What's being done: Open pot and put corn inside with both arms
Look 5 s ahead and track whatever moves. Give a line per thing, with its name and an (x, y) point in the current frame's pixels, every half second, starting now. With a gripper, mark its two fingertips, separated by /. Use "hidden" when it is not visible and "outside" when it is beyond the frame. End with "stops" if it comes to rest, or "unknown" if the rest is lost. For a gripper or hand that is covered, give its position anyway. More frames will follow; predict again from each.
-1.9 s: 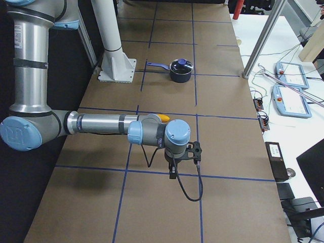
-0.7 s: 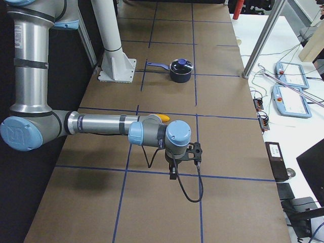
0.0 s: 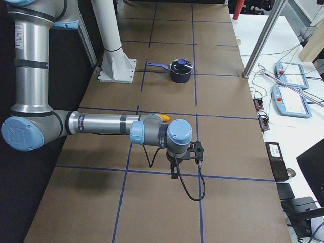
robot's left gripper: outside outside (182, 2)/(181, 7) (182, 15)/(181, 20) (181, 25)/(179, 31) (183, 38)/(183, 45) (181, 51)/(179, 58) (182, 56)/(181, 64) (183, 58)/(181, 65) (183, 60)/(181, 68) (183, 62)/(182, 69)
robot's right gripper: (174, 156)/(174, 174) (174, 155)/(175, 173) (177, 153)/(178, 172) (177, 154)/(177, 172) (177, 153)/(178, 171) stops

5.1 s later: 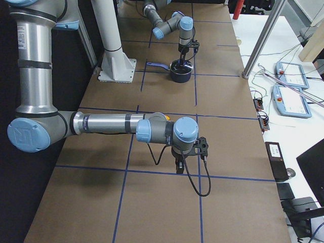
glass lid with blue knob: (181, 65) (179, 60) (179, 56) (179, 52) (179, 48) (178, 50) stops
robot's left gripper: (183, 62)/(182, 68) (181, 56)/(180, 61) (181, 48)/(179, 53) (180, 40)/(178, 44) (181, 45)/(178, 50) (180, 47)/(178, 51) (179, 47)/(178, 51) (178, 47)/(176, 51) (178, 45)/(176, 50) (176, 41)/(174, 47) (175, 35)/(173, 41)
robot's right gripper: (178, 151)/(178, 169) (178, 151)/(179, 169) (178, 149)/(179, 167) (179, 146)/(181, 163) (181, 134)/(181, 150) (184, 121)/(184, 136) (185, 115)/(185, 129) (185, 113)/(186, 127) (185, 109)/(186, 123) (184, 105)/(184, 118) (175, 106)/(174, 118)

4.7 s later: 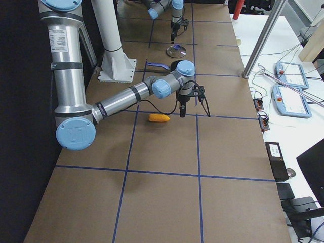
yellow corn cob: (159, 118) (159, 118) (159, 118) (159, 118) (159, 116) (165, 107) (176, 86) (187, 64) (184, 65) (182, 66) (181, 68)
robot's left gripper: (175, 38)/(173, 44) (175, 34)/(173, 40) (176, 32)/(174, 39) (177, 31)/(175, 38) (177, 31)/(175, 37) (178, 30)/(176, 36) (183, 24)/(180, 30) (185, 19)/(181, 24) (185, 16)/(181, 22) (186, 15)/(182, 21) (187, 13)/(183, 19)
robot's right gripper: (182, 105)/(182, 117) (171, 107)/(170, 118) (162, 110)/(160, 121) (159, 113)/(157, 124) (159, 114)/(158, 119) (165, 105)/(164, 109) (178, 80)/(178, 84) (186, 63)/(186, 67) (183, 61)/(182, 65) (181, 63)/(181, 66) (181, 58)/(180, 66)

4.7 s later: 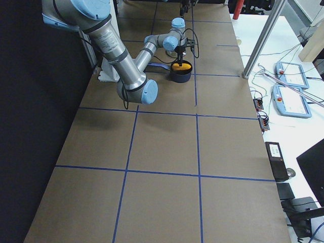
robot's left gripper: (186, 14)/(182, 20) (187, 12)/(183, 17) (190, 2)/(187, 6) outside/(183, 2) outside/(182, 1) stops
robot's right gripper: (181, 62)/(181, 66) (183, 57)/(182, 65) (195, 63)/(194, 73) (202, 85)/(205, 97) (206, 119)/(210, 133) (198, 149)/(201, 166) (186, 161)/(188, 179) (176, 162)/(177, 181) stops

